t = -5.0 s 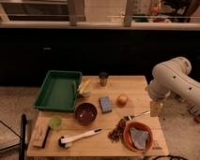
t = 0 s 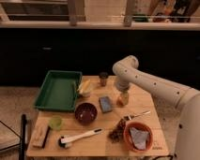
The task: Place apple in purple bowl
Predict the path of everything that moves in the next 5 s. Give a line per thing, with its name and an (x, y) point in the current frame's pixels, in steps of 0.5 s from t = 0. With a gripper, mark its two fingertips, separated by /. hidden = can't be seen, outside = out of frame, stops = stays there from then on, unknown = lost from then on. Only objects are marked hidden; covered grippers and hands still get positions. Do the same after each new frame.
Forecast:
robot's right gripper: (126, 105)/(116, 89) (124, 103)/(115, 88) (123, 102)/(113, 88) (122, 102)/(113, 88) (125, 104)/(115, 89) (128, 106)/(118, 91) (130, 107)/(120, 90) (129, 106)/(119, 90) (128, 106)/(119, 91) (125, 103)/(120, 95) (123, 99)/(123, 98)

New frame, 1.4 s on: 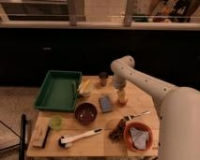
orange-red apple: (122, 100) (122, 100) (122, 100) (122, 100) (122, 100) (122, 100) (121, 99) (121, 98) (120, 95) (117, 95) (114, 96)
robot's right gripper: (122, 102)/(113, 88) (124, 103)/(114, 88) (128, 105)/(117, 91) (129, 107)/(120, 91) (129, 106)/(119, 90) (128, 106)/(119, 90) (126, 104)/(120, 94) (123, 99)/(123, 98) (122, 97)/(122, 96) (121, 94)/(121, 93) (119, 91)/(118, 91)

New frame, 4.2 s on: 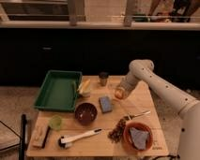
orange-red apple: (119, 94) (116, 95) (113, 97) (110, 98) (107, 100) (103, 101) (100, 102) (97, 104) (94, 105) (91, 107) (90, 107)
robot's right gripper: (122, 96)/(121, 95) (121, 92)/(120, 92) (117, 93)/(116, 93) (110, 97)/(109, 96) (103, 101)/(102, 100) (98, 103)/(97, 103) (95, 105)/(94, 105) (94, 107)/(93, 106) stops

